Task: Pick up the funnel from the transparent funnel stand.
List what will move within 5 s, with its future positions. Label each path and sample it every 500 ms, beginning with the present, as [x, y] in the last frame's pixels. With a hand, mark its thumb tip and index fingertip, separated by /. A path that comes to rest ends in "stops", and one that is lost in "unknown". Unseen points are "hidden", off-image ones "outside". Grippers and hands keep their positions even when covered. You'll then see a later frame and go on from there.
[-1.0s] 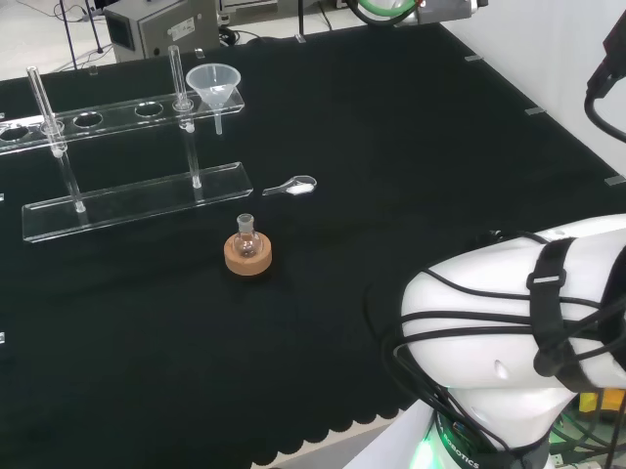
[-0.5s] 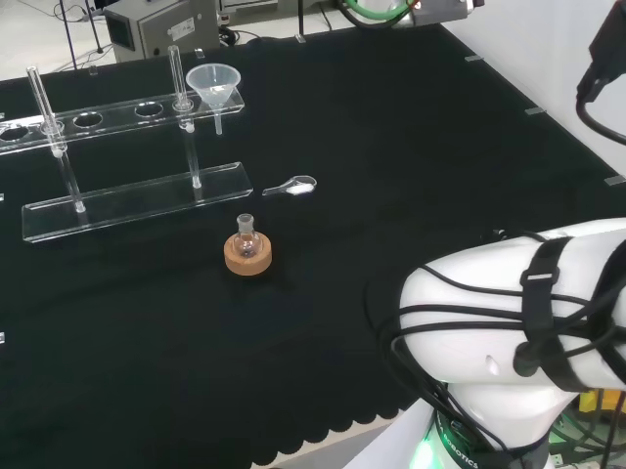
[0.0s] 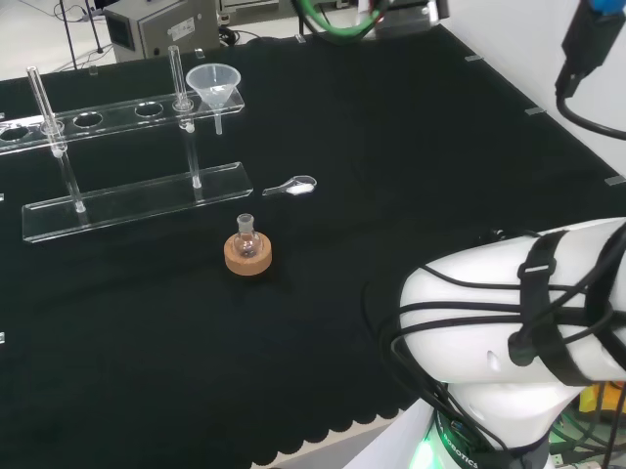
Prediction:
white and black robot hand: outside outside outside [244, 22]/[265, 6] [220, 38]/[245, 18] [204, 62]/[229, 39] [196, 78]/[220, 52] [198, 87]/[217, 59] [203, 93]/[217, 65] [208, 99]/[216, 70] [212, 101]/[219, 72]

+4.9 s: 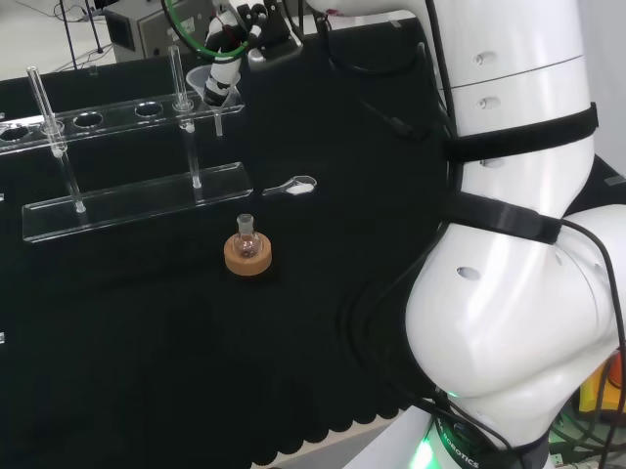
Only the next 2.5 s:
translucent plastic funnel: [214, 91] [214, 92] [214, 95] [212, 81] [209, 67] [206, 53]
white and black robot hand: [212, 101]/[219, 71] [213, 104]/[218, 74] [208, 106]/[212, 77] [206, 92]/[209, 64] [203, 78]/[206, 50] [201, 64]/[202, 37]

